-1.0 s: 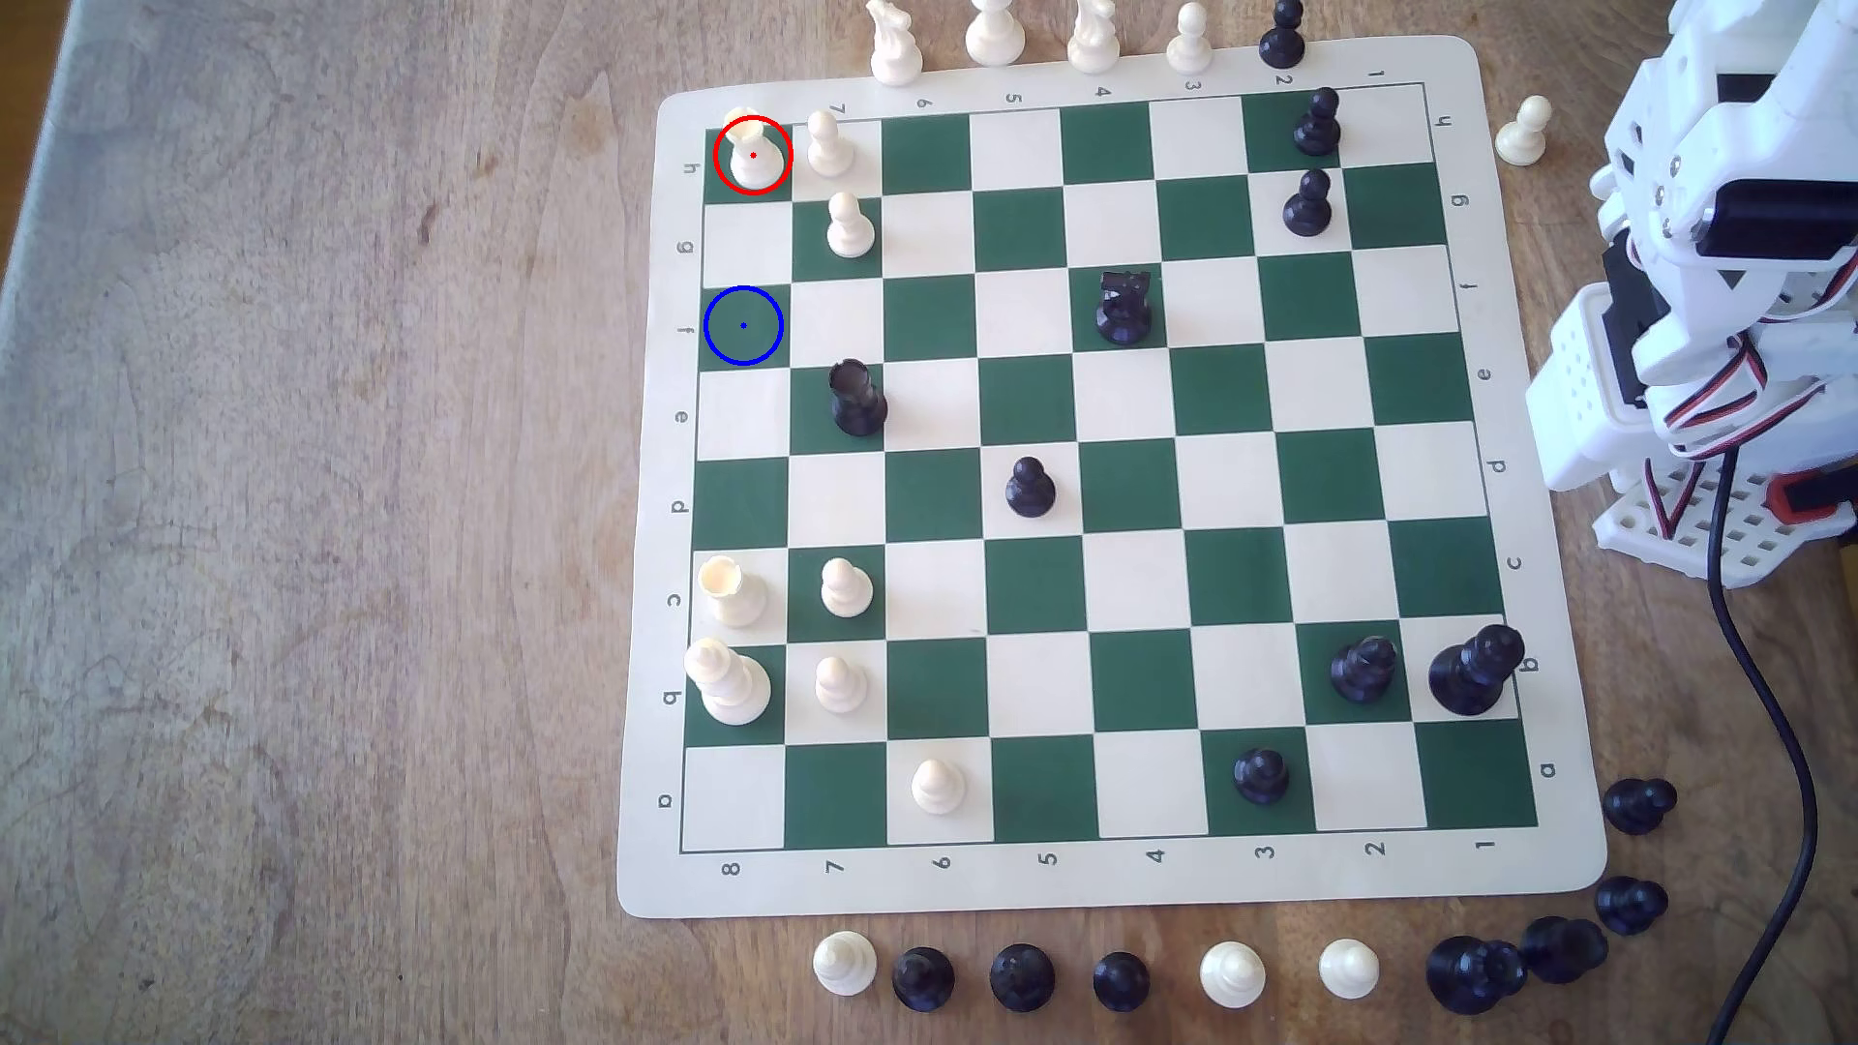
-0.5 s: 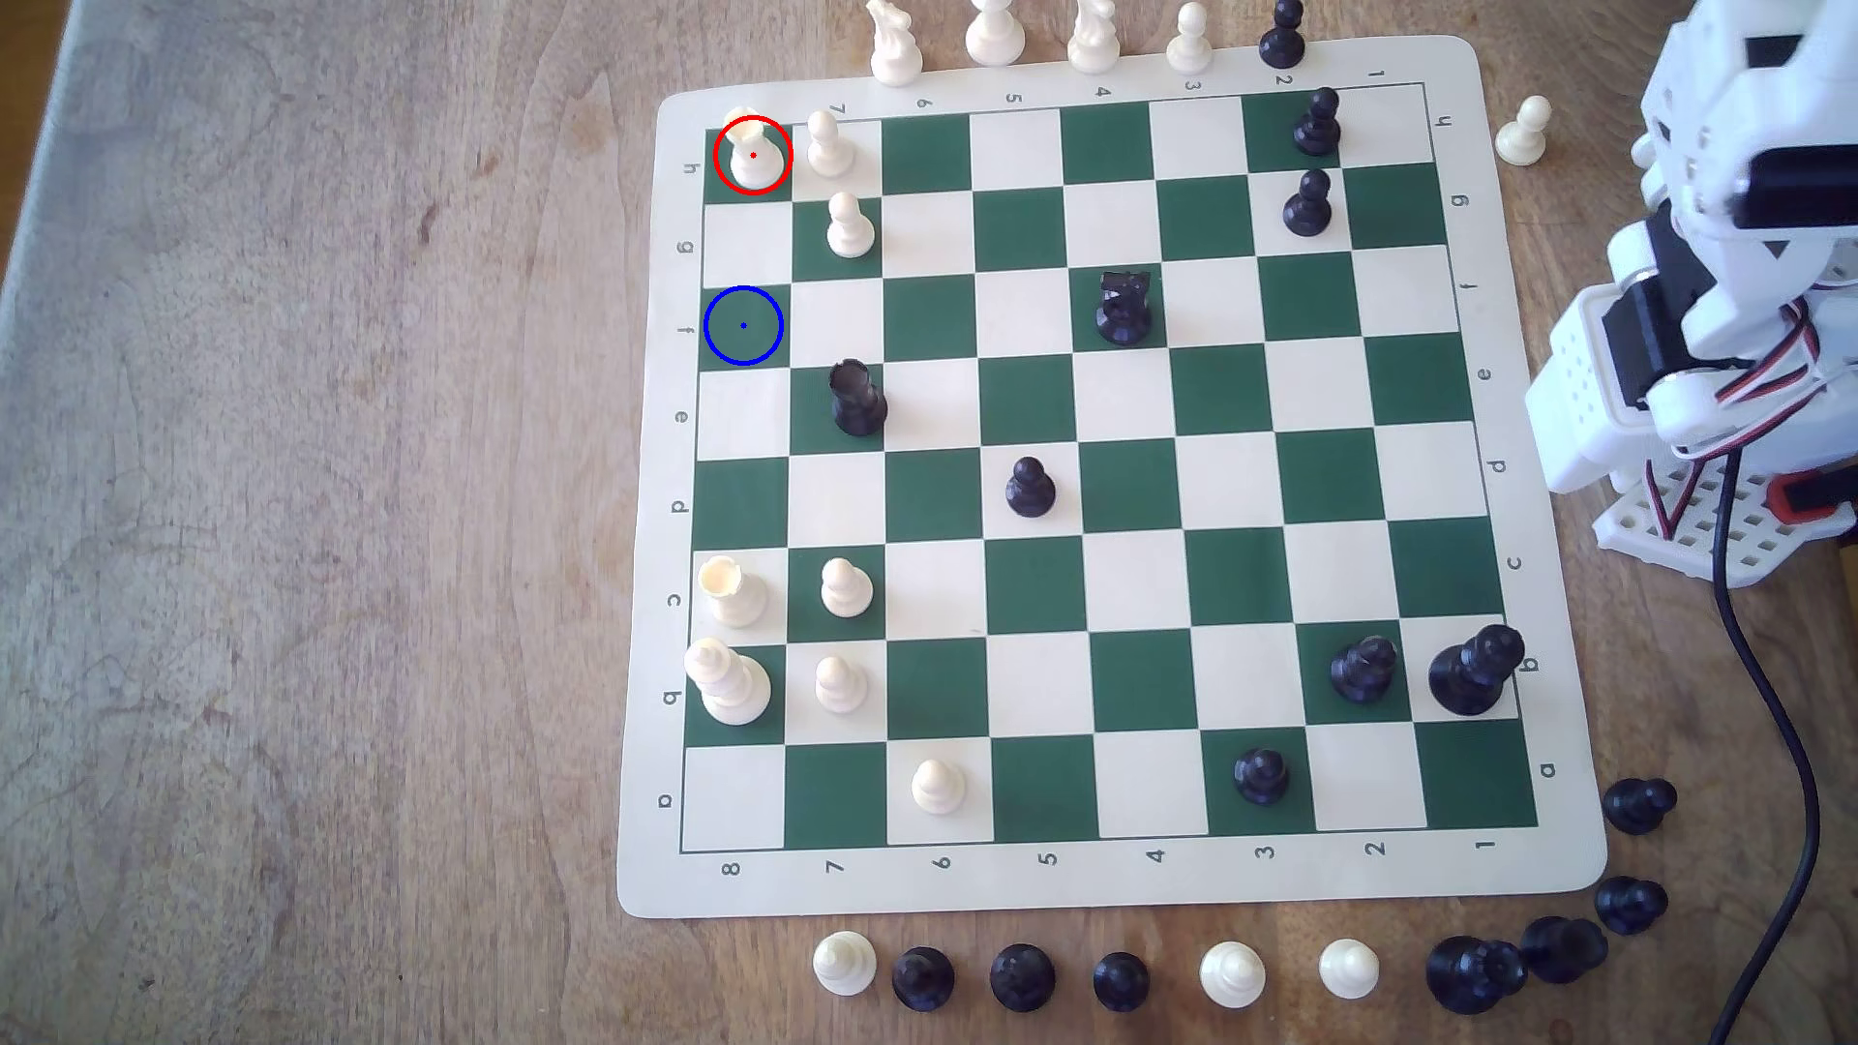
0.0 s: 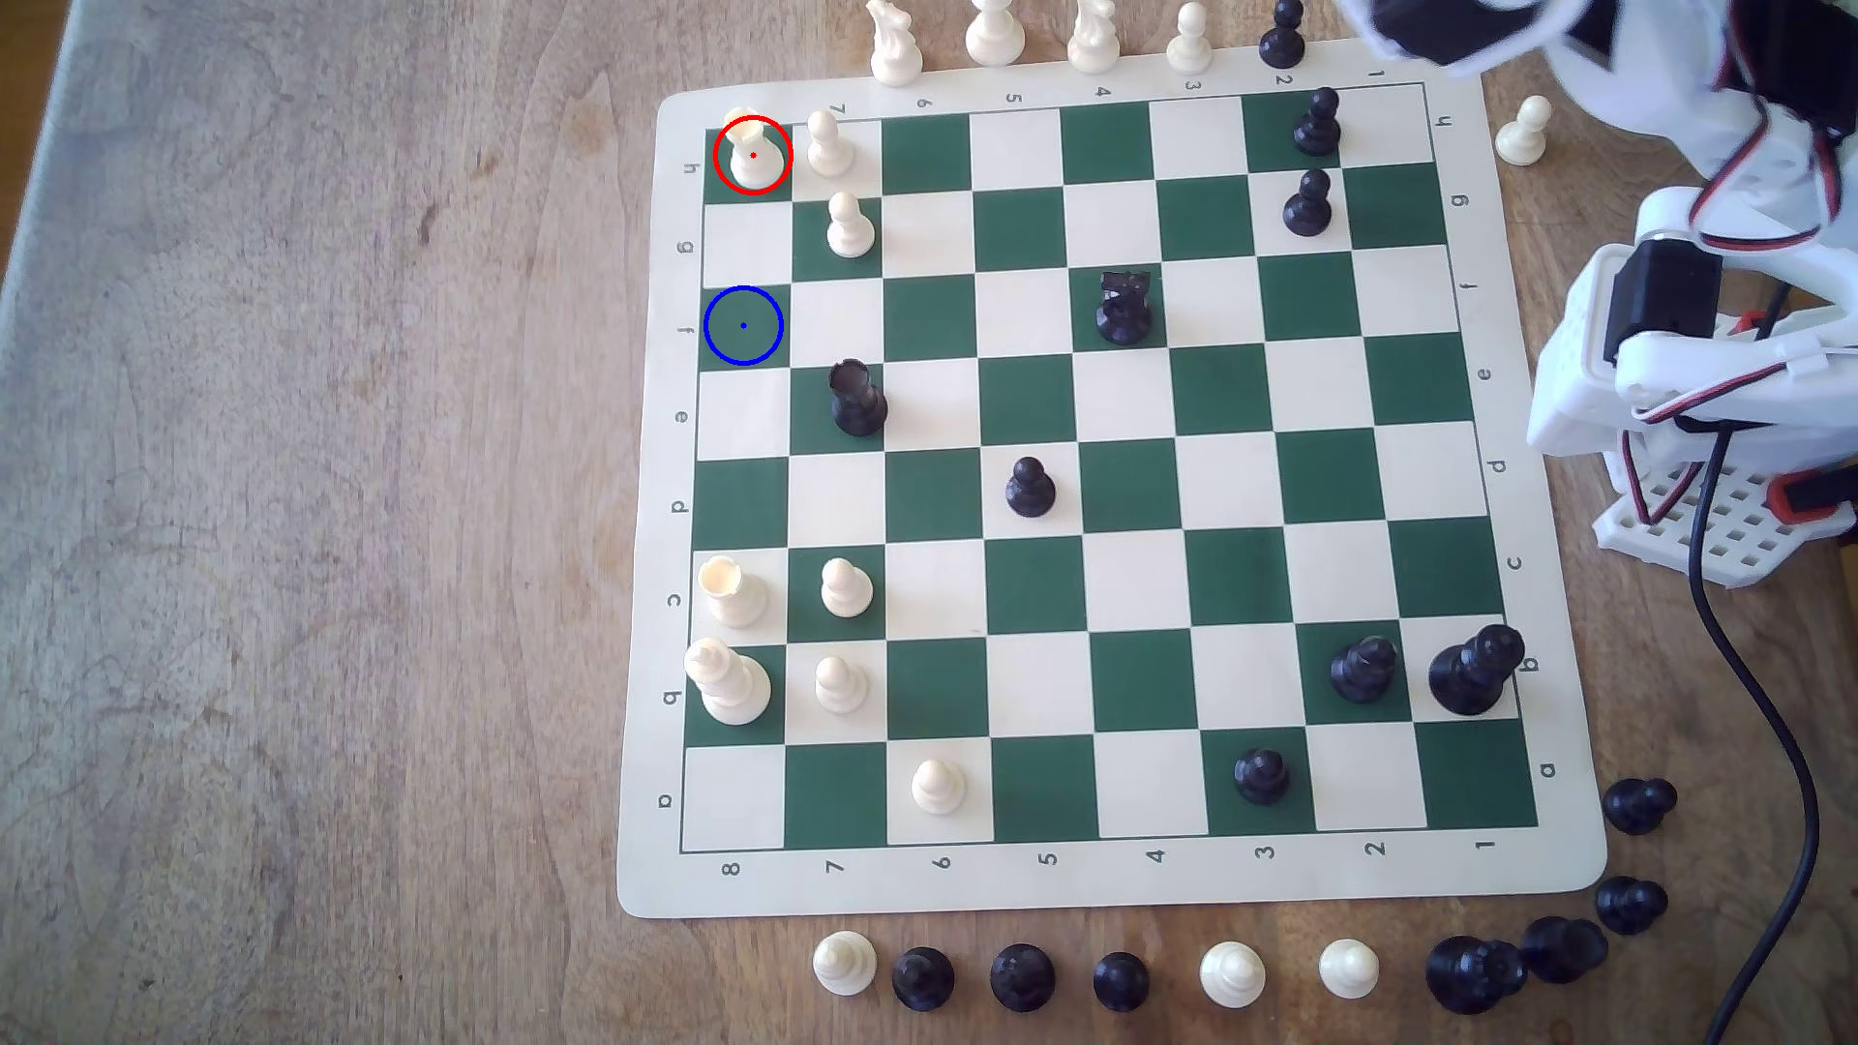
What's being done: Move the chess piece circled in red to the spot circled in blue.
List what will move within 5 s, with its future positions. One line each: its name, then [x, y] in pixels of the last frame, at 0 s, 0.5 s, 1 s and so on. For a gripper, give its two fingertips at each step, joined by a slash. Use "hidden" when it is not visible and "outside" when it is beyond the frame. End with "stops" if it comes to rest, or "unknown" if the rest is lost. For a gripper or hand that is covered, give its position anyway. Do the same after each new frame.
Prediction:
gripper: outside [902, 2]/outside [777, 71]/[778, 64] [707, 64]/[711, 53] [707, 85]/[722, 51] [709, 81]/[729, 40] [705, 102]/[726, 58] [702, 122]/[721, 81] [703, 112]/[722, 71] [719, 129]/[736, 92] [712, 145]/[726, 112]

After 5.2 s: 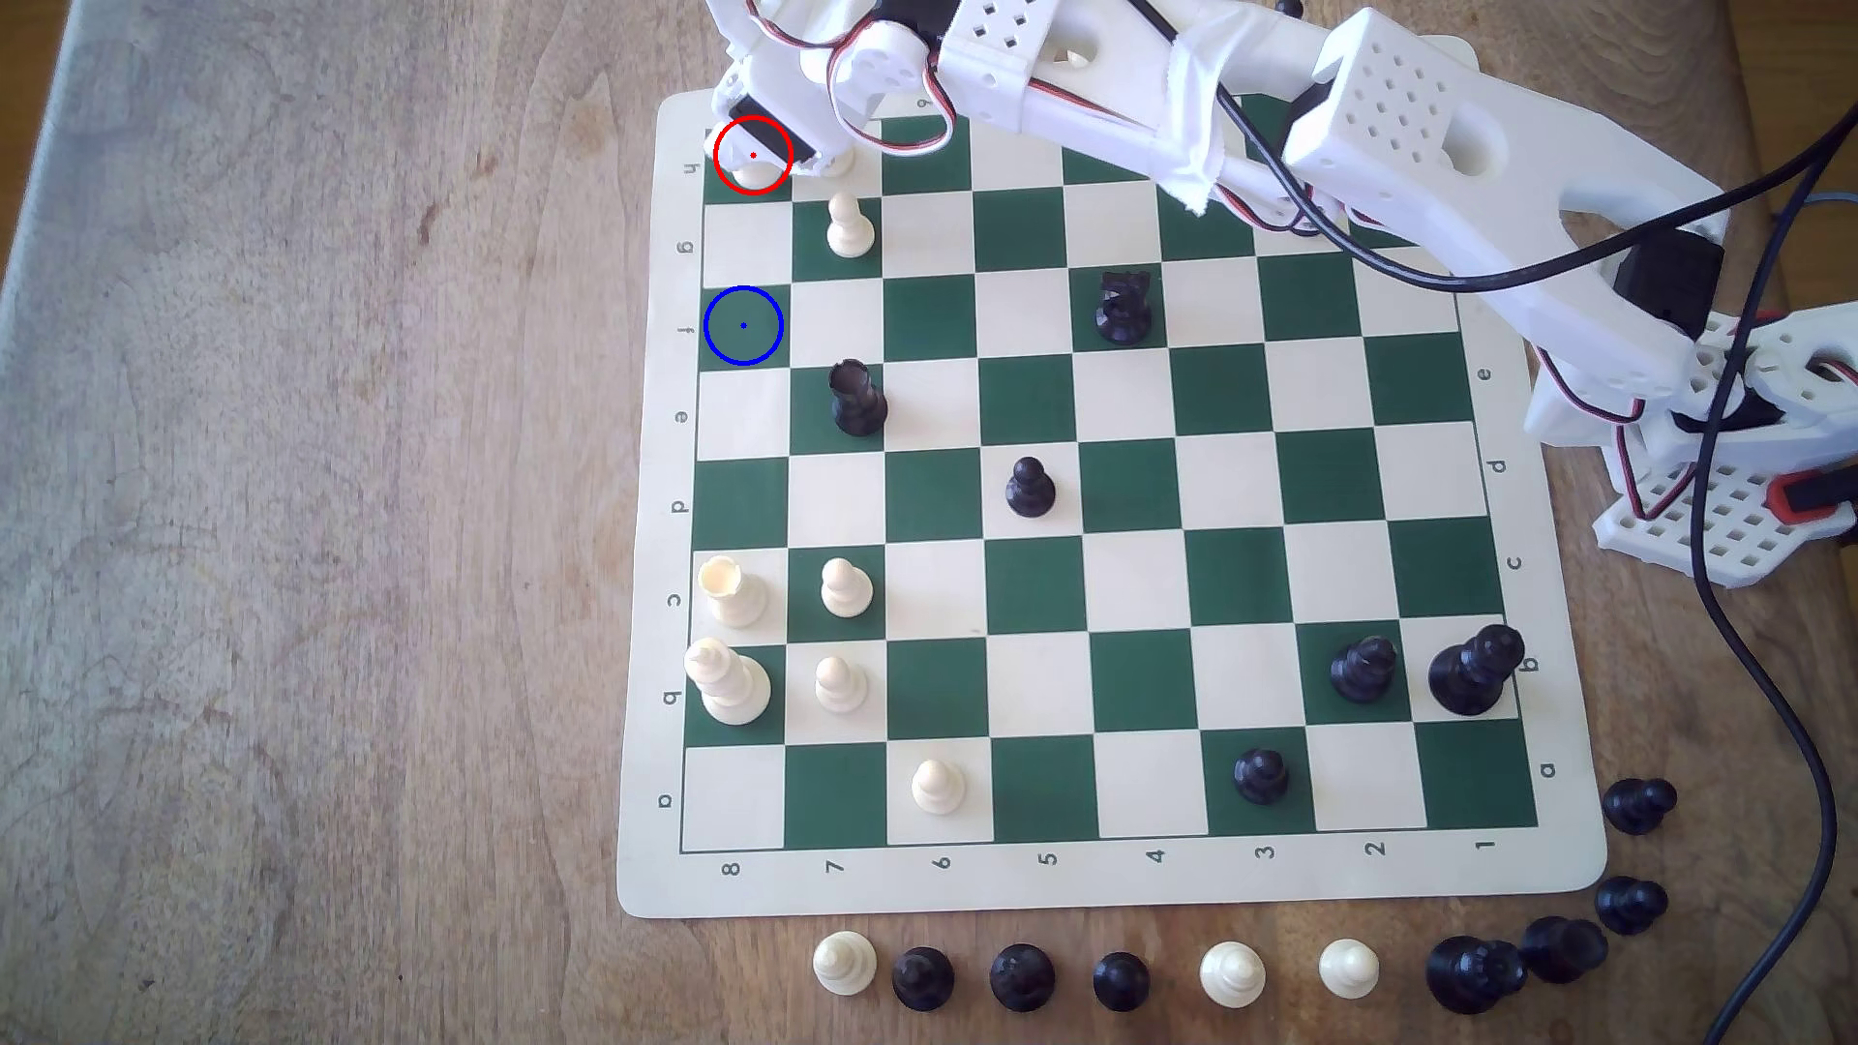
white rook: [755, 154] [755, 154] [746, 145] [734, 157] [731, 260] [730, 301] [734, 311] stops
gripper: [712, 144]/[723, 121] [718, 150]/[726, 129] [717, 144]/[726, 123] [675, 174]/[684, 152] [689, 262]/[696, 240] [680, 299]/[687, 277] [689, 305]/[696, 283] [695, 321]/[702, 299] [697, 327]/[704, 305] [718, 337]/[735, 287] [761, 286]/[782, 222]

